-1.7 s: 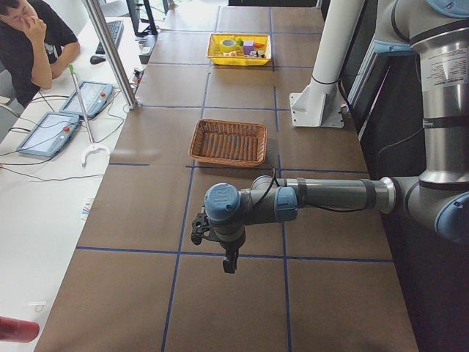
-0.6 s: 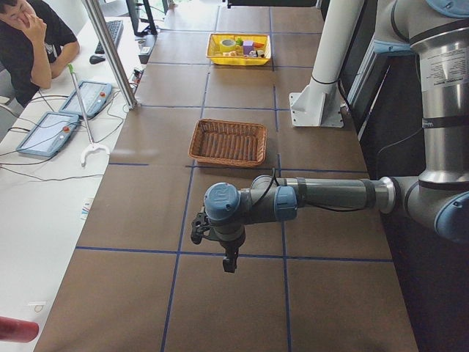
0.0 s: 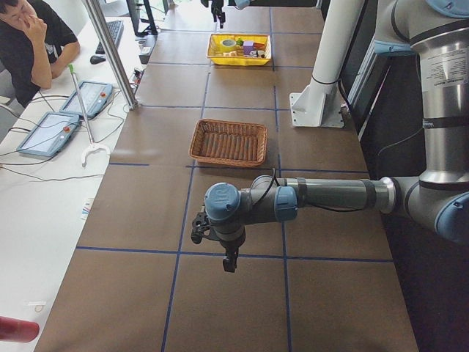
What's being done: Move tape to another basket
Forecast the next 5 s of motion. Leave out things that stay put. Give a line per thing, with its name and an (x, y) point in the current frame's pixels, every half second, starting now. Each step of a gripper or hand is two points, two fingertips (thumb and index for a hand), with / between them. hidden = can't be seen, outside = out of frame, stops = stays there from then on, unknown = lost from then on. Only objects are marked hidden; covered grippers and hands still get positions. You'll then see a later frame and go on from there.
yellow tape roll: (228, 46) (228, 46) (228, 46) (228, 46) (228, 46) (226, 45) (223, 43) (217, 36) (214, 33) (213, 36) (217, 36)
robot's left gripper: (234, 265)/(239, 239) (234, 266)/(239, 239) (234, 266)/(239, 239) (234, 266)/(239, 239) (235, 267)/(240, 240) (234, 267)/(239, 240) (230, 262)/(236, 236) (195, 231)/(206, 207) (187, 197)/(197, 175) (195, 166)/(201, 144) (213, 128)/(213, 106)
robot's right gripper: (225, 32)/(219, 27) (225, 41)/(219, 35) (226, 46)/(221, 41) (229, 49)/(222, 43) (229, 50)/(223, 45) (227, 50)/(226, 48) (224, 45)/(222, 43) (219, 37)/(218, 36) (216, 35)/(216, 34) (215, 41)/(215, 41) (218, 42)/(219, 43)

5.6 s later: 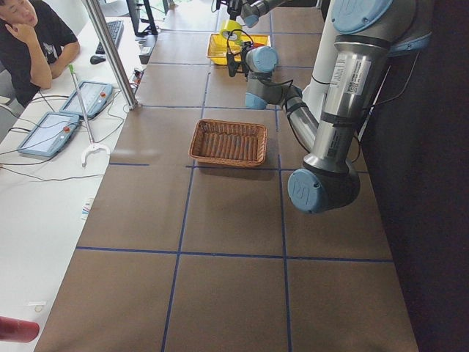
yellow tape roll: (232, 30) (248, 21) (260, 15) (266, 15) (272, 15) (275, 16) (277, 17) (280, 19) stops
hand on the left: (12, 29)/(7, 26) (13, 29)/(7, 25) (13, 29)/(7, 25) (13, 29)/(7, 25) (13, 29)/(7, 24) (14, 29)/(7, 24) (14, 29)/(8, 24) (15, 29)/(8, 24) (16, 29)/(13, 23) (18, 29)/(18, 22) (20, 28)/(21, 20)
robot's left gripper: (245, 73)/(242, 52) (260, 44)/(256, 22) (266, 35)/(263, 12) (273, 27)/(269, 5) (273, 23)/(270, 1) (275, 23)/(272, 1) (277, 21)/outside (278, 20)/outside (280, 21)/(275, 0) (280, 20)/(276, 2) (278, 13)/(277, 8)
robot's right gripper: (233, 40)/(232, 41) (250, 33)/(249, 36) (264, 28)/(263, 32) (270, 28)/(269, 31) (273, 29)/(273, 33) (277, 31)/(276, 35) (278, 32)/(277, 36) (280, 35)/(280, 39) stops

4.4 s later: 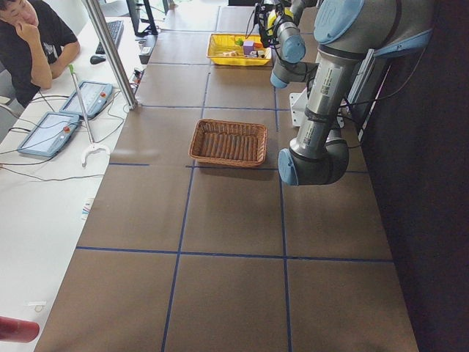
yellow tape roll: (281, 20) (281, 20) (279, 20) (275, 20) (270, 20) (259, 43) (246, 72) (240, 99) (233, 126) (231, 134) (230, 139)
hand on the left: (17, 29)/(17, 22) (19, 28)/(20, 21) (21, 28)/(23, 20) (22, 29)/(23, 22) (22, 30)/(24, 24) (17, 32)/(17, 26) (11, 34)/(8, 28) (13, 33)/(12, 27) (16, 32)/(16, 25) (19, 29)/(21, 21) (23, 27)/(25, 16)
robot's left gripper: (280, 21)/(276, 1) (278, 14)/(277, 7) (278, 12)/(277, 7) (278, 10)/(278, 6) (270, 10)/(270, 5) (257, 31)/(256, 26) (242, 64)/(242, 60) (232, 97)/(232, 94) (230, 126)/(230, 123) (231, 136)/(231, 133) (227, 138)/(230, 128)
robot's right gripper: (281, 36)/(280, 40) (281, 36)/(280, 40) (283, 32)/(280, 42) (283, 25)/(279, 45) (281, 26)/(276, 45) (263, 33)/(259, 46) (239, 43)/(241, 47) (232, 49)/(233, 46) (229, 37)/(227, 31) (229, 33)/(227, 26) (230, 32)/(227, 26)

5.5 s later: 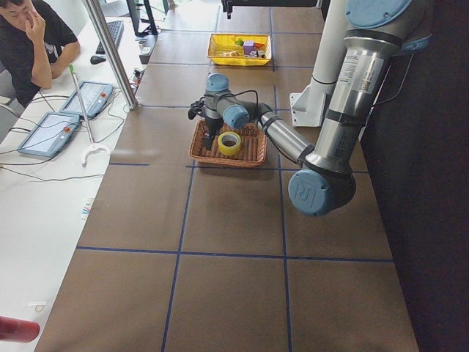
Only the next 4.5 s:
hand on the left: (26, 24)/(30, 12) (28, 26)/(30, 15) (30, 28)/(30, 18) (38, 28)/(40, 20) (49, 47)/(54, 45) (59, 64)/(65, 67) (59, 61)/(65, 66) (59, 58)/(66, 65) stops
robot's left gripper: (208, 151)/(216, 137) (186, 185)/(199, 169) (200, 231)/(211, 207) (228, 259)/(234, 232) (236, 265)/(241, 237) stops
robot's right gripper: (232, 23)/(228, 17) (235, 10)/(231, 5) (239, 7)/(236, 2) (241, 7)/(238, 2) stops

